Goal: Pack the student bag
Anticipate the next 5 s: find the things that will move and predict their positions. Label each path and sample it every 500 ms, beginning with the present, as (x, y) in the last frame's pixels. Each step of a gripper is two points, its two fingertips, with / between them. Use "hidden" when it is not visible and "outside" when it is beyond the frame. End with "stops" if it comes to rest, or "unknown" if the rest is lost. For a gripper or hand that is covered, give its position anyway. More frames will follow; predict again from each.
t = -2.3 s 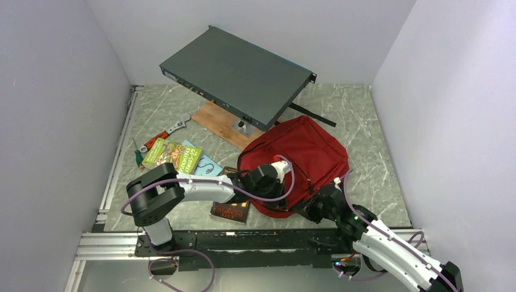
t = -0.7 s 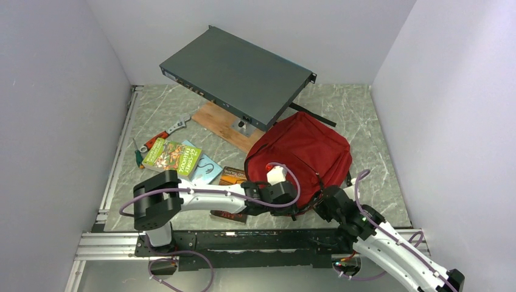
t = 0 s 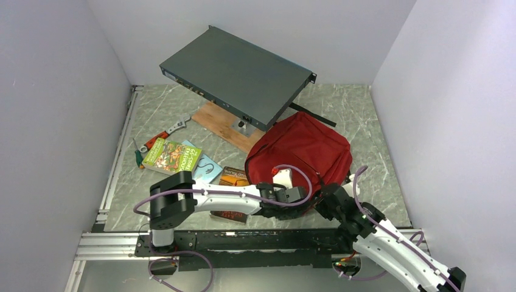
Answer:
red backpack: (299, 161) (299, 161) (299, 161) (302, 161) (304, 162) (305, 167) (305, 168) (304, 169) stops
robot's left gripper: (291, 214)/(295, 214) (286, 214)/(296, 214) (287, 208)/(291, 208) (273, 200)/(273, 200) (253, 190)/(253, 190) (263, 196)/(263, 196) (263, 197)/(263, 197) (264, 197)/(264, 197) (255, 189)/(255, 189) (251, 170)/(251, 170) (263, 164)/(263, 164)
robot's right gripper: (313, 203)/(313, 203) (312, 199)/(312, 199) (310, 197)/(310, 197) (319, 196)/(319, 196) (324, 191)/(326, 194) (283, 185)/(294, 180) (268, 193)/(274, 189) (268, 196)/(271, 194) (271, 193)/(271, 193) (279, 191)/(279, 191) (293, 182)/(293, 182)

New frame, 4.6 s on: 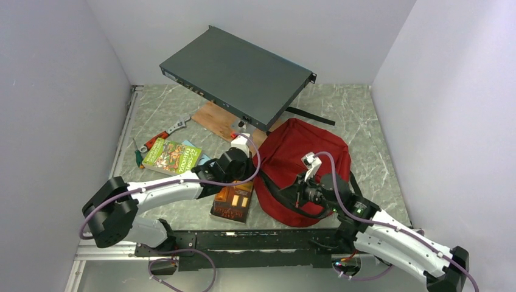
brown and orange book: (233, 195) (233, 195) (233, 195) (233, 195) (233, 195) (233, 195) (234, 194) (234, 189) (234, 177) (240, 169) (267, 167)
robot's left gripper: (255, 168)/(255, 168) (263, 164)/(263, 164) (257, 165)/(258, 165) (214, 174)/(232, 175) (206, 196)/(223, 193) (208, 199)/(222, 196) (216, 201)/(221, 200) (219, 193)/(219, 193) (217, 184)/(217, 184) (220, 178)/(220, 178) (206, 179)/(222, 177)
robot's right gripper: (279, 192)/(279, 192) (291, 183)/(291, 183) (285, 182)/(285, 182) (285, 174)/(291, 171) (245, 200)/(256, 188) (239, 208)/(241, 206) (242, 207)/(242, 207) (237, 219)/(249, 204) (237, 208)/(253, 202) (239, 195)/(246, 193) (272, 184)/(272, 184)

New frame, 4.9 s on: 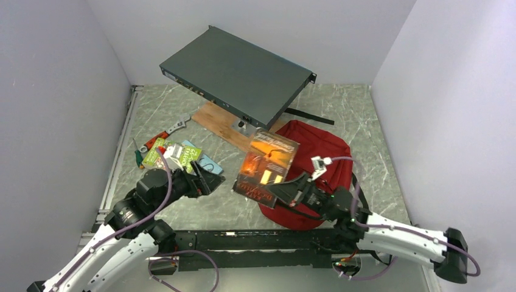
brown and orange book: (266, 168) (279, 162) (287, 156) (288, 155) (287, 156) (268, 164) (234, 177) (207, 189) (222, 193) (252, 213) (272, 218)
robot's left gripper: (209, 179)/(224, 177) (241, 182)/(245, 188) (265, 183)/(274, 194) (268, 168)/(279, 176) (277, 165)/(280, 167) (250, 175)/(251, 176) (195, 187)/(197, 188) (194, 195)/(196, 196) (204, 199)/(205, 200) (241, 214)/(242, 215) (258, 222)/(259, 222)
robot's right gripper: (266, 185)/(266, 185) (278, 179)/(278, 180) (281, 171)/(280, 171) (283, 170)/(282, 171) (283, 168)/(282, 168) (286, 175)/(293, 176) (265, 195)/(280, 182) (278, 200)/(282, 195) (282, 185)/(282, 185) (287, 171)/(287, 171) (285, 167)/(285, 167)

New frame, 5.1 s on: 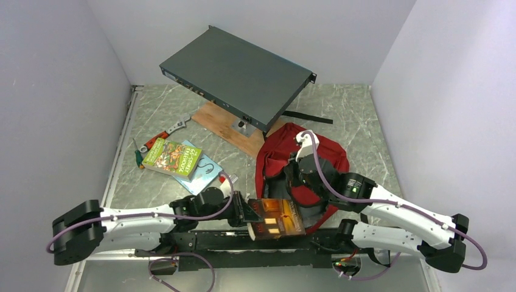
red backpack: (301, 178) (301, 179) (300, 179) (300, 174) (309, 175) (314, 187) (312, 189) (313, 190) (316, 191) (313, 192) (303, 198)
brown and orange book: (275, 219) (281, 192) (285, 183) hidden hidden hidden (305, 174) (307, 176) (310, 177) (309, 181) (296, 196)
robot's left gripper: (261, 219)/(262, 219) (275, 194)/(276, 193) (288, 187)/(289, 186) (289, 171)/(290, 170) (301, 163)/(302, 162) (312, 173)/(314, 173) (299, 177)/(300, 176) (306, 185)/(308, 184) (303, 188)/(310, 188) (294, 188)/(294, 188) (277, 196)/(278, 197)
robot's right gripper: (285, 167)/(285, 167) (286, 166)/(286, 166) (290, 166)/(290, 166) (292, 172)/(292, 172) (292, 171)/(292, 171) (302, 165)/(302, 165) (299, 163)/(299, 163) (303, 159)/(303, 159) (307, 160)/(307, 160) (307, 160)/(307, 160) (296, 166)/(296, 166)

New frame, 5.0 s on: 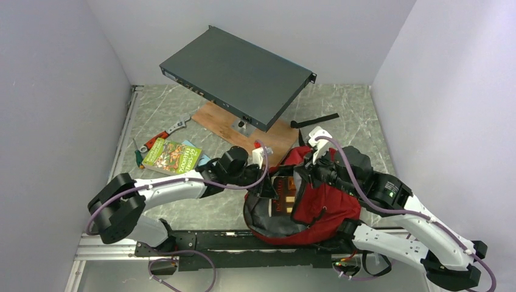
brown and orange book: (295, 196) hidden (305, 182) (306, 194) hidden hidden hidden hidden hidden hidden hidden
robot's left gripper: (277, 196)/(278, 197) (299, 194)/(300, 193) (286, 193)/(300, 186) (278, 198)/(283, 198) (284, 204)/(288, 204) (292, 190)/(300, 190) (252, 191)/(262, 202) (187, 176)/(208, 170) (159, 187)/(168, 168) (158, 176)/(160, 158) (162, 171)/(162, 158)
robot's right gripper: (295, 166)/(295, 166) (289, 167)/(289, 167) (293, 164)/(293, 164) (297, 161)/(297, 161) (294, 162)/(294, 162) (291, 162)/(291, 162) (292, 172)/(295, 170) (270, 183)/(277, 179) (272, 181)/(280, 176) (278, 182)/(286, 176) (280, 182)/(287, 176)

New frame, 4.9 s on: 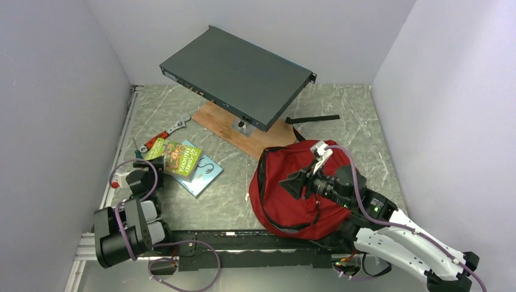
green book: (173, 157) (169, 156) (178, 149) (208, 166) (233, 188) (252, 200) (264, 186) (268, 172) (266, 168) (264, 169) (252, 171)
robot's left gripper: (161, 171)/(162, 157) (157, 163)/(157, 162) (162, 148)/(162, 148) (193, 153)/(193, 153) (224, 173)/(224, 173) (237, 177)/(239, 179) (230, 171)/(235, 171) (232, 175)/(239, 173) (241, 179)/(246, 176) (245, 175)/(246, 175) (229, 172)/(231, 172)
robot's right gripper: (280, 182)/(287, 176) (281, 180)/(288, 174) (282, 182)/(289, 177) (263, 185)/(274, 179) (257, 178)/(264, 176) (262, 181)/(262, 181) (289, 172)/(288, 173) (285, 167)/(285, 169) (287, 160)/(286, 162) (285, 159)/(284, 161) (284, 160)/(294, 163)

